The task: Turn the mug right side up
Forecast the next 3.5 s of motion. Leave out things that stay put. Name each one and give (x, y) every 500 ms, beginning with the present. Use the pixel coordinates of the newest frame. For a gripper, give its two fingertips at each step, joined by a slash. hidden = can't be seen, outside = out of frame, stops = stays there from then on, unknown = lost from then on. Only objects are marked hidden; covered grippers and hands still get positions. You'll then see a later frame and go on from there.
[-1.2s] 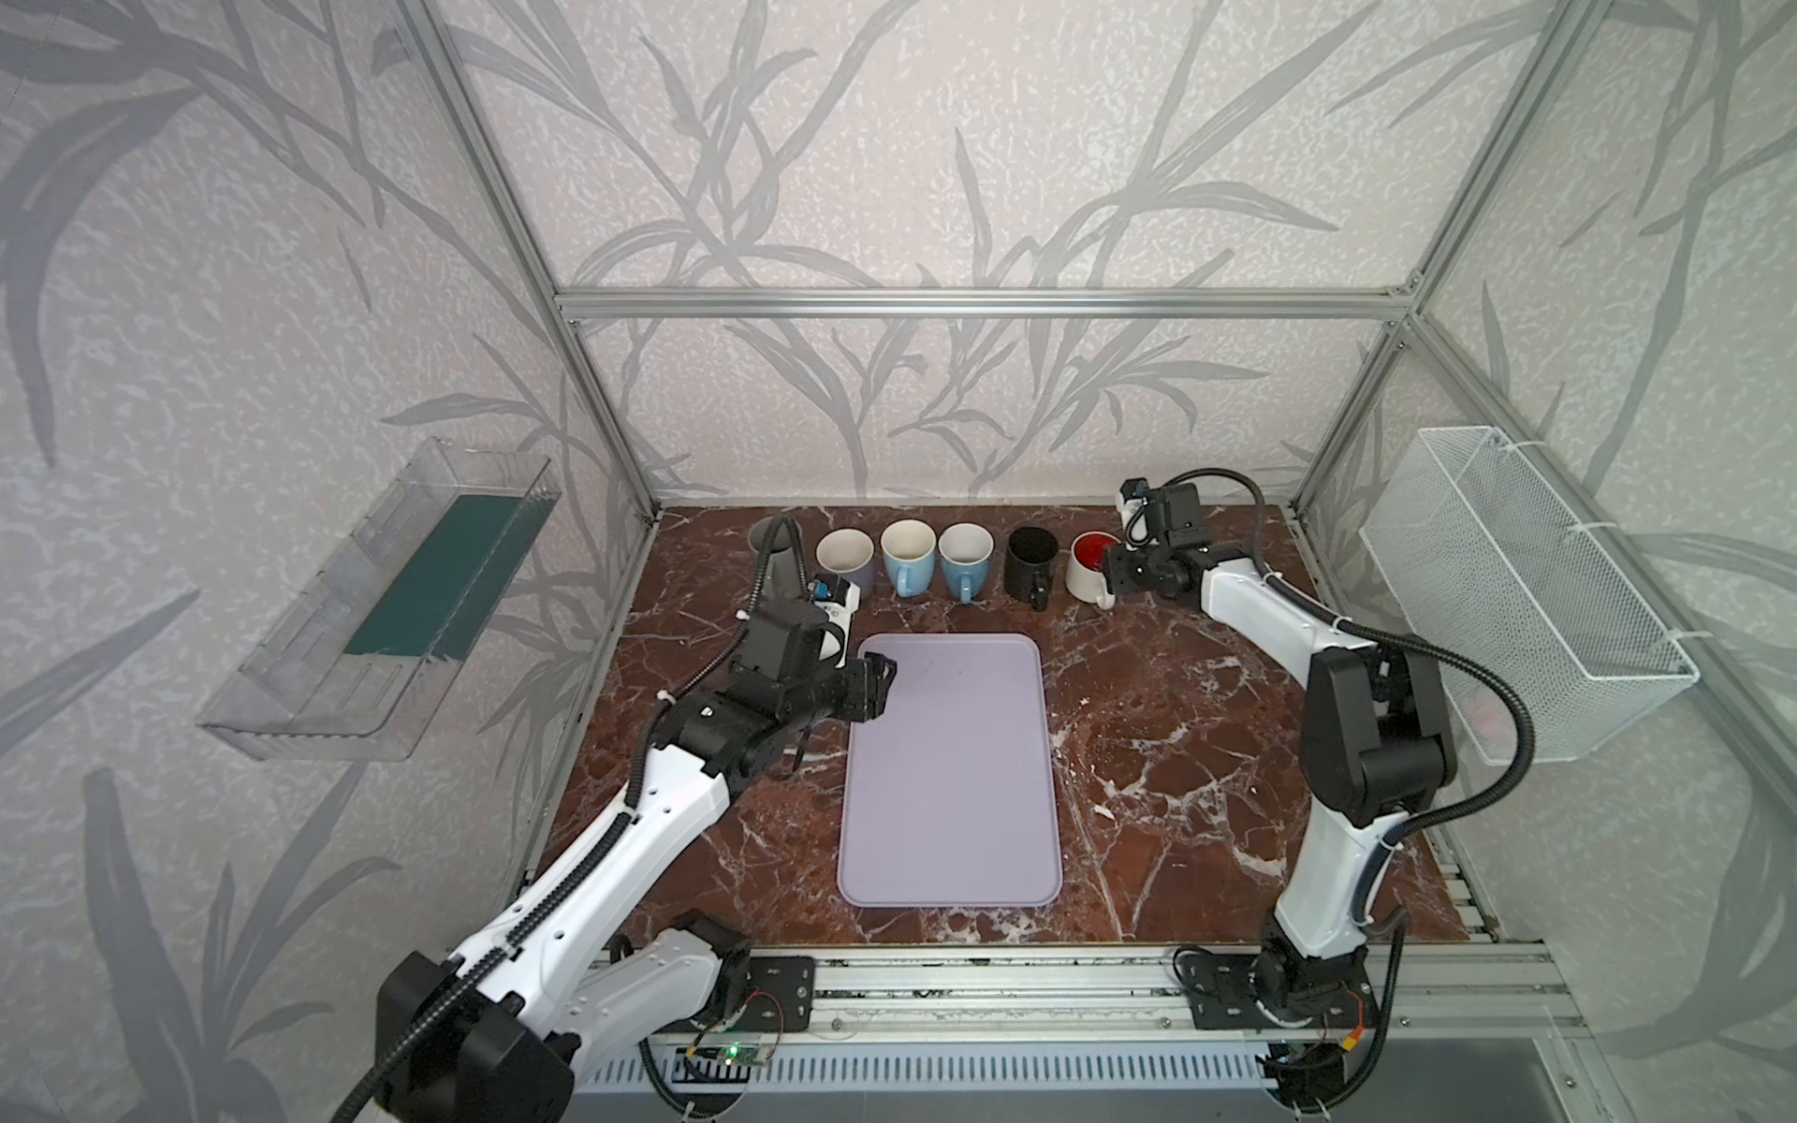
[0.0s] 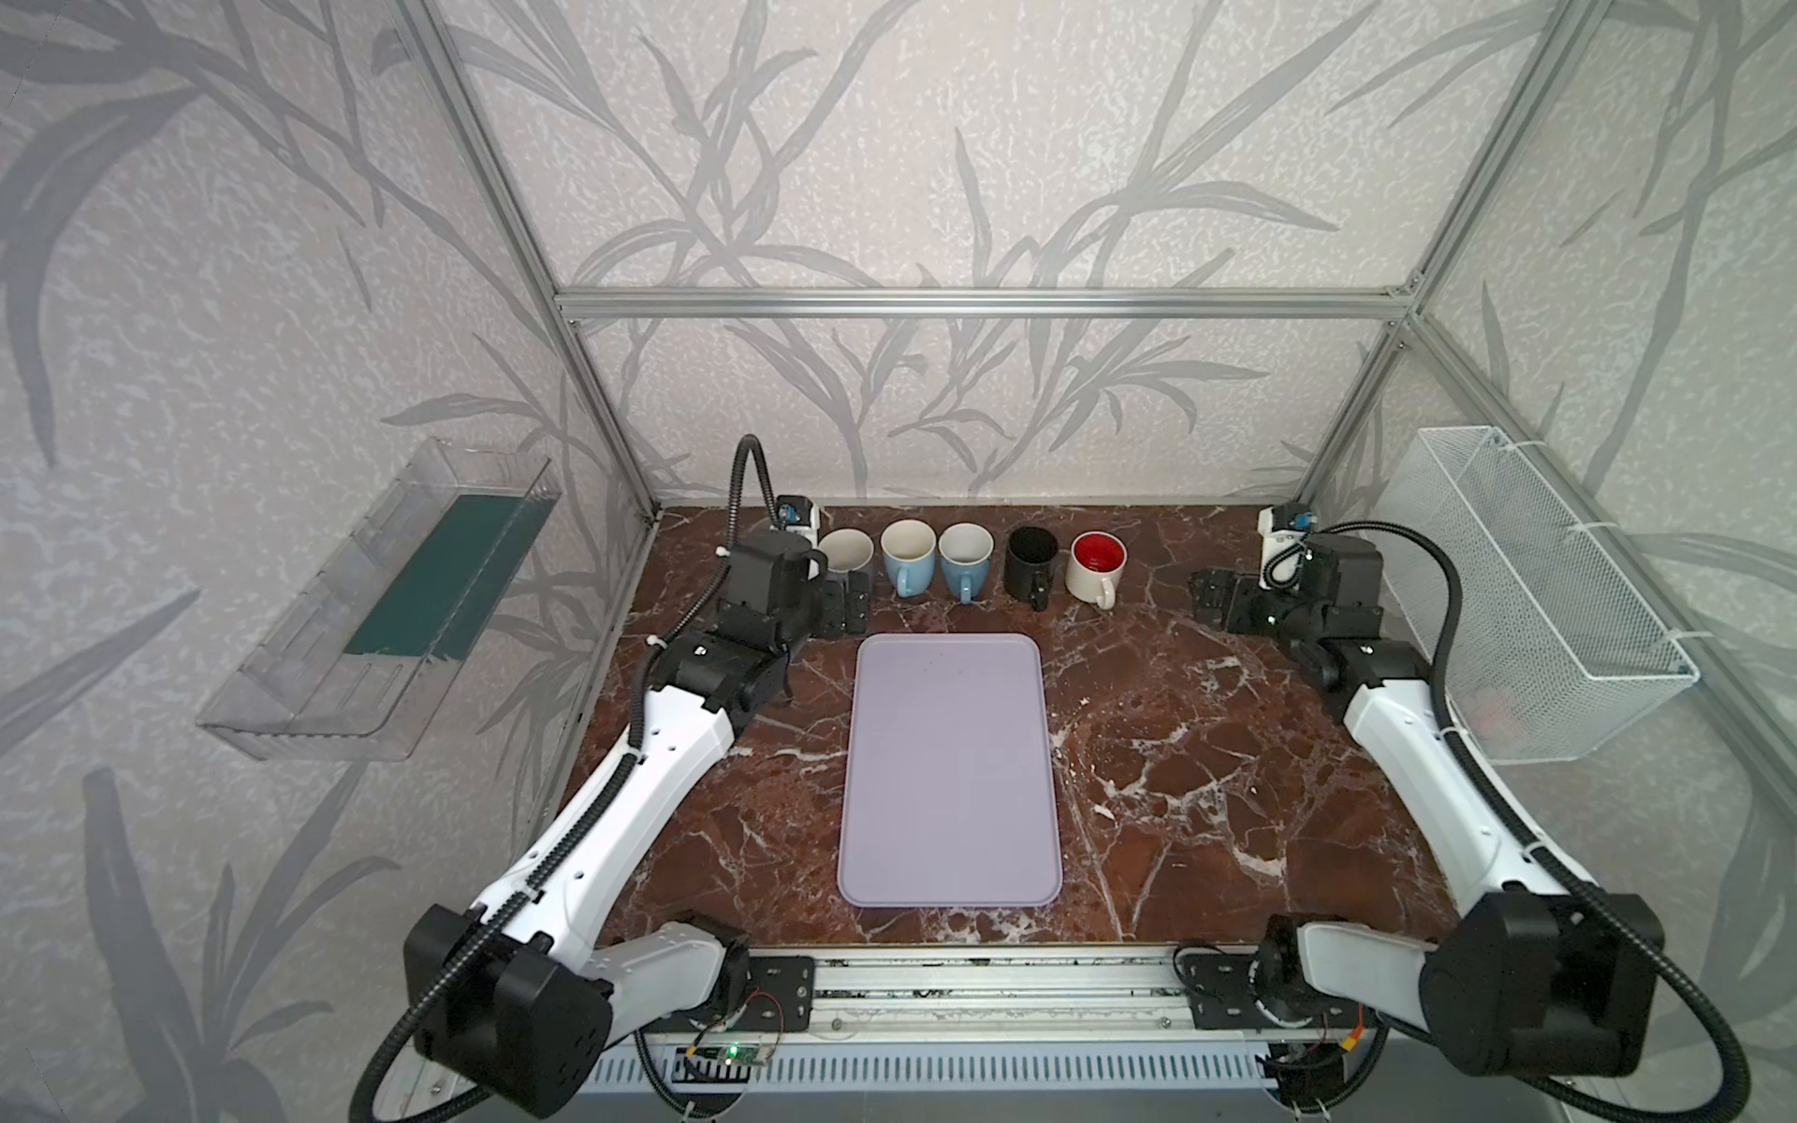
robot's left gripper: (784, 575)/(859, 579) (690, 629)/(763, 614) (658, 657)/(726, 632) (665, 689)/(731, 662) (682, 680)/(748, 660) (686, 661)/(753, 643) stops
robot's right gripper: (1189, 578)/(1258, 585) (1207, 608)/(1272, 624) (1213, 627)/(1278, 643) (1213, 620)/(1278, 633) (1203, 623)/(1267, 632) (1187, 651)/(1248, 657) (1147, 667)/(1208, 659) (1144, 661)/(1206, 650)

